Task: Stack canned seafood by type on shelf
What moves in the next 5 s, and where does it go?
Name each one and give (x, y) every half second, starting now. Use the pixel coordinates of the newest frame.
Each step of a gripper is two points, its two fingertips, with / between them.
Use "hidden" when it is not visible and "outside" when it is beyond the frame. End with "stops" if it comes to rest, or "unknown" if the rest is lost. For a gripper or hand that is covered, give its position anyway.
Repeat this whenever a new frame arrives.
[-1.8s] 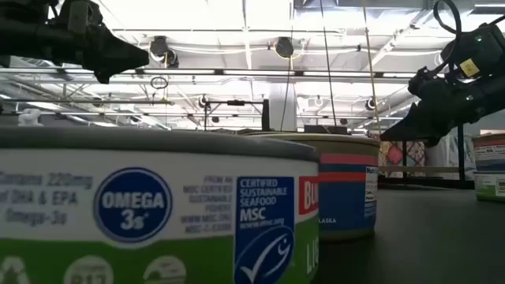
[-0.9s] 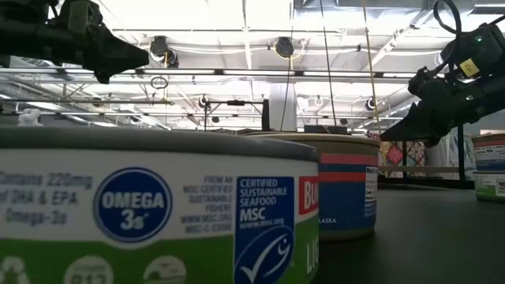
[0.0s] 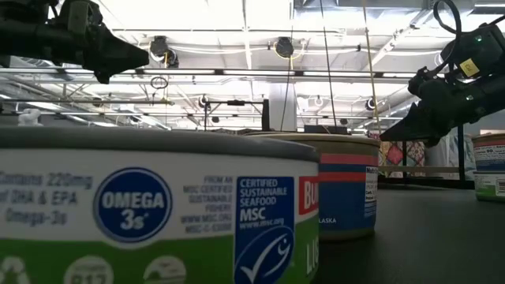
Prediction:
left gripper: (148, 54)/(148, 62) (148, 54)/(148, 62) (148, 54)/(148, 62) (148, 54)/(148, 62) (148, 39)/(149, 50) (161, 51)/(163, 60) (175, 63)/(176, 69) (176, 65)/(177, 71) (170, 50)/(171, 59) (163, 17)/(164, 25) (105, 20)/(116, 28)
right gripper: (380, 136)/(382, 140) (380, 136)/(382, 140) (380, 136)/(382, 140) (380, 136)/(382, 140) (371, 107)/(373, 111) (361, 56)/(363, 60) (350, 4)/(353, 9) (294, 16)/(296, 22) (257, 9)/(260, 15) outside outside

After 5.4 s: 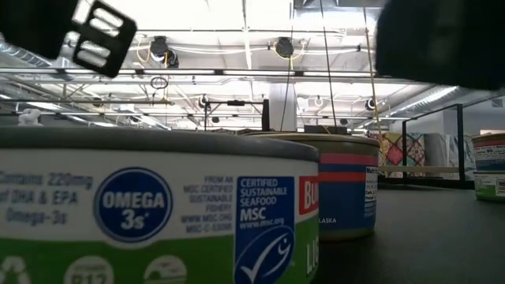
green and white tuna can: (150, 215) (150, 215) (150, 215) (150, 215) (145, 211) (123, 169) (94, 97) (102, 119) (165, 147) (249, 137) (282, 133)
left gripper: (32, 43)/(54, 55) (9, 112)/(39, 118) (13, 158)/(45, 155) (32, 202)/(74, 191) (49, 226)/(96, 212) (88, 222)/(119, 215) (124, 196)/(139, 195) (143, 200)/(155, 201) (157, 221)/(169, 221) (169, 234)/(181, 233) (169, 240)/(182, 239)
right gripper: (379, 67)/(489, 83) (348, 60)/(499, 106) (323, 65)/(414, 145) (247, 107)/(341, 222) (193, 113)/(309, 249) (179, 41)/(291, 206) (173, 0)/(270, 111) (174, 0)/(262, 63) (207, 0)/(283, 44) (256, 0)/(318, 15) (276, 0)/(334, 4)

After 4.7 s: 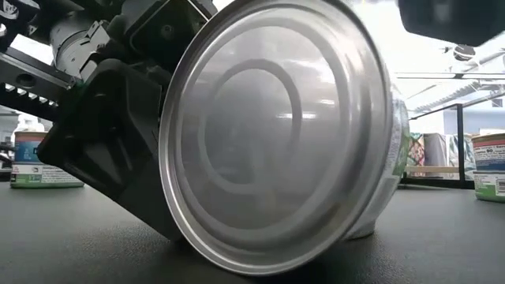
green and white tuna can: (282, 133) (282, 133) (282, 133) (281, 133) (262, 46) (331, 4) (353, 44) (330, 97) (306, 126) hidden hidden
left gripper: (174, 239)/(186, 238) (166, 241)/(180, 240) (166, 242)/(180, 241) (165, 243)/(179, 241) (137, 213)/(153, 212) (61, 57)/(71, 53) (158, 19)/(164, 24) (186, 18)/(191, 25) (204, 23)/(204, 30) (213, 31)/(212, 38) (212, 32)/(211, 39)
right gripper: (276, 0)/(331, 4) (276, 0)/(335, 4) (268, 0)/(339, 39) (234, 30)/(347, 106) (219, 9)/(316, 36) (308, 0)/(357, 2) (348, 33)/(372, 35) (326, 85)/(344, 92) (301, 121)/(317, 129) (295, 138)/(311, 146) (296, 143)/(312, 150)

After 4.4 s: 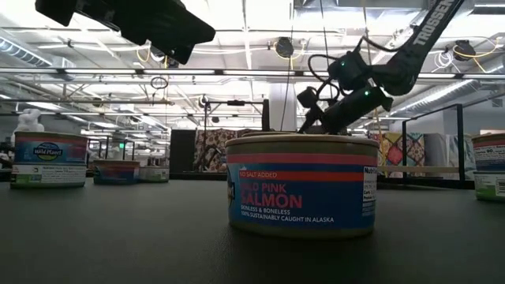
right gripper: (295, 137)/(311, 145) (296, 142)/(312, 149) (296, 147)/(313, 154) (297, 151)/(314, 158) (300, 147)/(324, 151) (308, 145)/(328, 149) (309, 151)/(325, 155) (309, 160)/(321, 162) (309, 163)/(317, 165) (309, 144)/(315, 145) (308, 124)/(313, 125)

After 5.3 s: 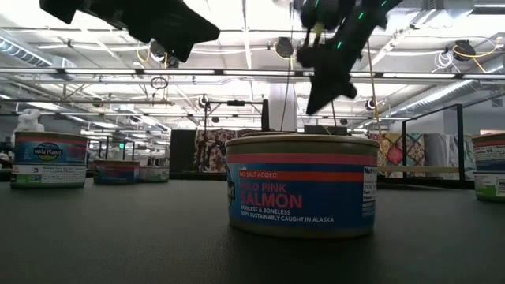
green and white tuna can: (153, 174) (153, 174) (153, 174) (153, 174) (153, 174) (153, 174) (153, 174) (155, 174) (160, 174) (168, 172) (183, 170)
left gripper: (218, 30)/(217, 37) (211, 47)/(209, 53) (204, 63)/(200, 69) (175, 97)/(172, 101) (147, 132)/(144, 134) (143, 151)/(137, 151) (141, 168)/(131, 168) (143, 171)/(134, 171) (150, 167)/(143, 170) (160, 162)/(154, 167) (175, 159)/(168, 165)
right gripper: (308, 112)/(312, 114) (329, 88)/(332, 92) (350, 63)/(353, 69) (311, 72)/(314, 79) (273, 81)/(276, 88) (255, 56)/(258, 63) (265, 73)/(268, 79) (266, 72)/(269, 78) (281, 67)/(285, 73) (299, 66)/(303, 71) (305, 74)/(309, 79)

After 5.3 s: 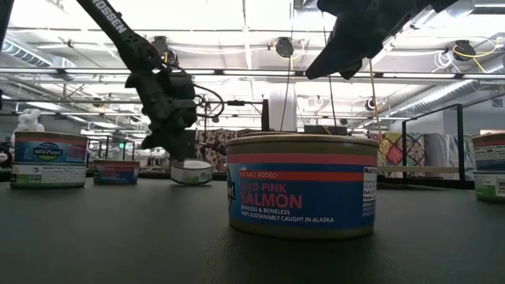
green and white tuna can: (191, 172) (193, 177) (195, 177) (199, 174) (204, 168) (216, 149) (245, 126) (243, 138) (242, 149) hidden hidden
left gripper: (182, 162)/(174, 166) (186, 168)/(176, 170) (186, 171)/(175, 173) (187, 172)/(177, 173) (191, 166)/(181, 170) (203, 147)/(194, 154) (230, 117)/(222, 125) (227, 128)/(221, 134) (226, 135)/(221, 140) (241, 142)/(234, 149) (259, 149)/(248, 157)
right gripper: (305, 74)/(309, 79) (309, 72)/(312, 77) (310, 72)/(314, 77) (315, 73)/(319, 78) (324, 75)/(328, 80) (332, 78)/(336, 83) (336, 76)/(341, 80) (339, 74)/(344, 79) (336, 72)/(340, 77) stops

